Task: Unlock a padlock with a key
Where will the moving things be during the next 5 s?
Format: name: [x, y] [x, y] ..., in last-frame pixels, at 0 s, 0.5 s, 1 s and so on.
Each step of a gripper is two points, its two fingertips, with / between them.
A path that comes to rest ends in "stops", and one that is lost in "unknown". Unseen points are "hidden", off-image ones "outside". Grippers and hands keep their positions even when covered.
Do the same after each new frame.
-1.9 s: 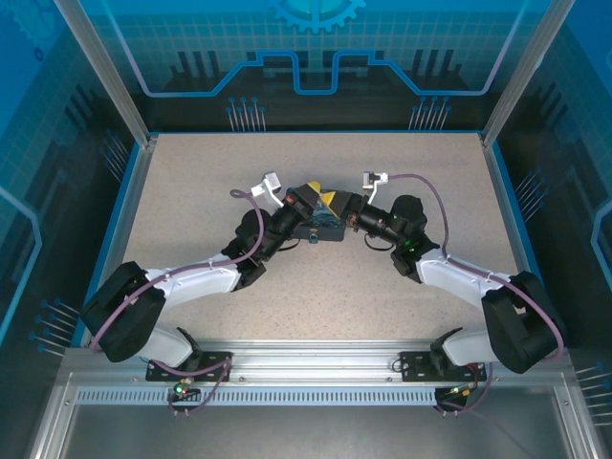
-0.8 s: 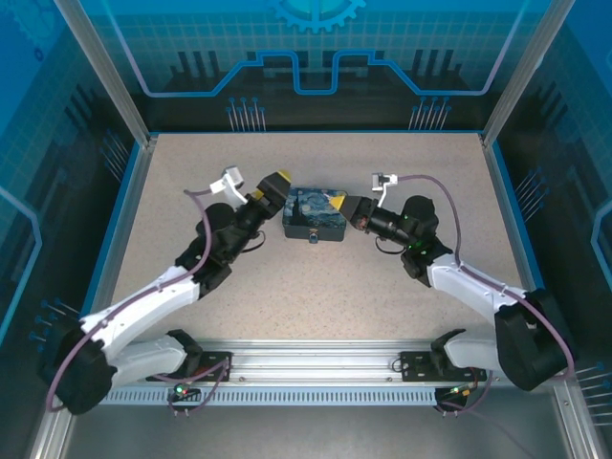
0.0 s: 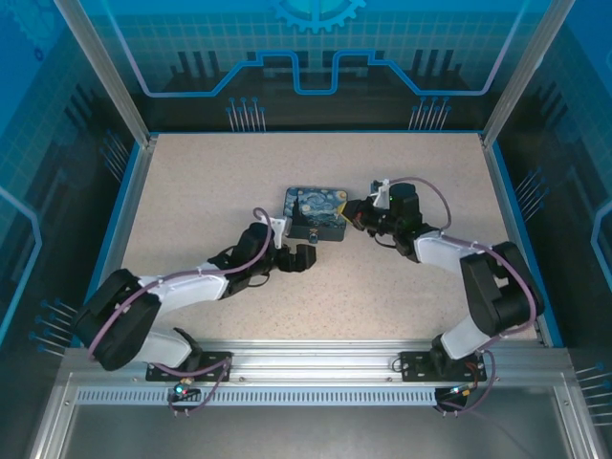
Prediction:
blue Starry Night tin box: [315, 213] [315, 213] [317, 211] [319, 208] [321, 207] [324, 205] stops
small blue padlock: [314, 237] [314, 237] hidden hidden hidden [323, 229] hidden [326, 226] stops
robot's left gripper: [285, 243]/[312, 248] [294, 245]/[320, 253] [305, 233]/[330, 241] [308, 229]/[333, 237] [318, 228]/[341, 234] [316, 226]/[338, 229] [319, 226]/[344, 236] [326, 223]/[347, 229] [327, 223]/[342, 225] stops

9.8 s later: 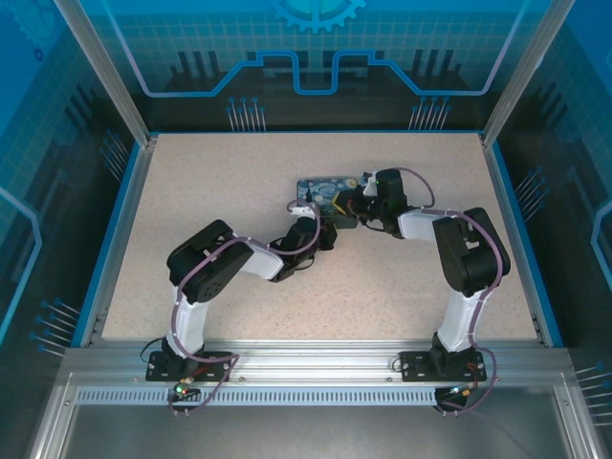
robot's left gripper: [330, 225]/[332, 224] [335, 218]/[337, 217] [333, 213]/[334, 211] [337, 209]/[337, 207] [333, 214]/[333, 212] [332, 212]/[332, 210] [332, 213]/[333, 210] [332, 212]/[332, 210] [332, 212]/[332, 210] [329, 210]/[330, 208] [326, 208]/[326, 206]
robot's right gripper: [336, 199]/[336, 200] [346, 178]/[347, 178] [361, 203]/[361, 203] [362, 232]/[363, 233] [355, 230]/[356, 231] [349, 229]/[349, 230] [349, 225]/[349, 226] [346, 220]/[346, 220] [345, 221]/[345, 221] [342, 218]/[342, 219] [340, 214]/[340, 215]

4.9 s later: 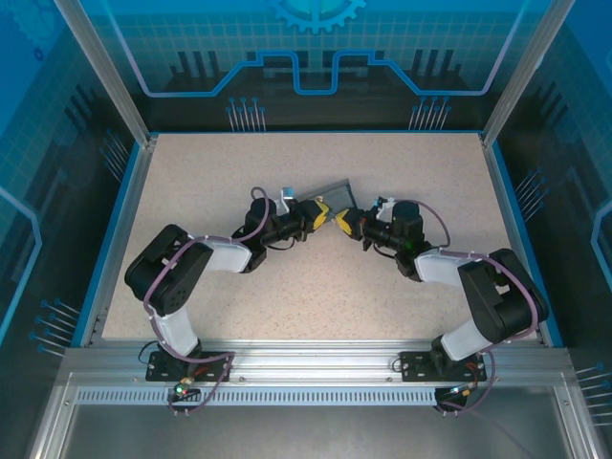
small blue padlock: [327, 210] [326, 211] [325, 213] [325, 219] [326, 225] stops
small silver keys on a ring: [334, 220] [332, 220] [331, 221] [330, 227] [331, 231] [331, 234] [333, 235] [334, 235] [334, 235] hidden [333, 233]
robot's left gripper: [326, 208]/[327, 206] [326, 211]/[327, 209] [323, 208]/[324, 206] [325, 218]/[326, 216] [324, 225]/[325, 223] stops
robot's right gripper: [340, 214]/[341, 215] [338, 215]/[338, 216] [332, 211]/[332, 212] [331, 208]/[334, 223] [341, 213]/[352, 234] [339, 224]/[353, 219] [337, 237]/[348, 229] [336, 238]/[345, 231] [339, 236]/[341, 234] [332, 237]/[333, 237] [337, 225]/[348, 218]

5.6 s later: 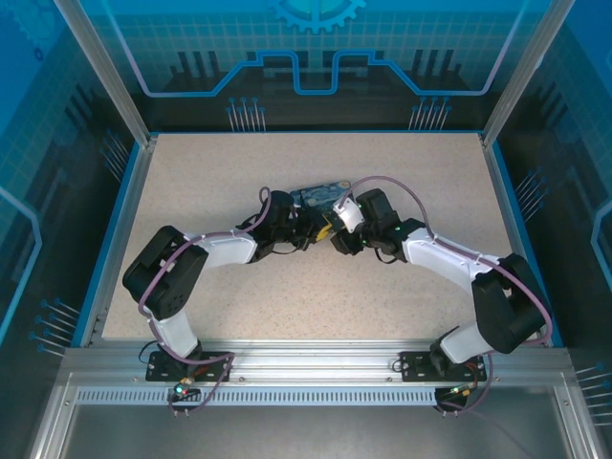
robot's right gripper: [337, 236]/[347, 229] [333, 233]/[342, 226] [334, 234]/[341, 229] [336, 232]/[337, 232] [334, 232]/[335, 232] [327, 229]/[328, 230] [337, 222]/[347, 223] [329, 235]/[339, 230] [329, 235]/[338, 231] [330, 232]/[331, 232] [335, 232]/[344, 232]

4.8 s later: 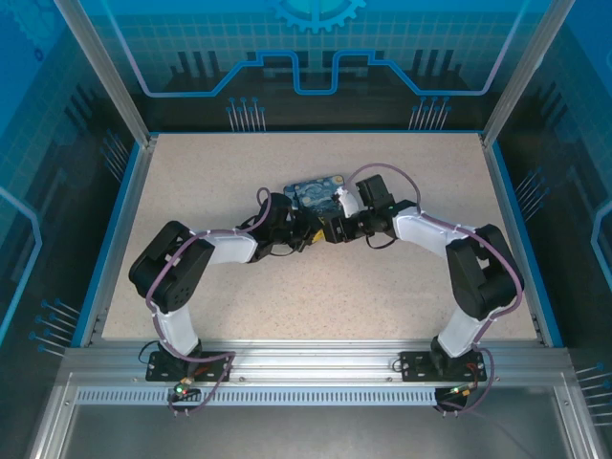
small silver keys on a ring: hidden hidden [325, 253] hidden hidden hidden [321, 252] [317, 248] [313, 244] [312, 240] [311, 236]
robot's left gripper: [323, 226]/[324, 225] [316, 237]/[326, 227] [304, 238]/[325, 221] [284, 234]/[309, 219] [277, 231]/[302, 216] [276, 230]/[301, 215] [276, 229]/[300, 215] [274, 222]/[301, 209] [265, 212]/[295, 206] stops
robot's right gripper: [326, 233]/[334, 231] [338, 228]/[350, 228] [340, 229]/[353, 231] [327, 249]/[341, 252] [321, 246]/[335, 249] [318, 241]/[328, 244] [323, 237]/[325, 237] [320, 236]/[322, 237] [320, 232]/[321, 232] [319, 228]/[320, 229] [321, 226]/[322, 227]

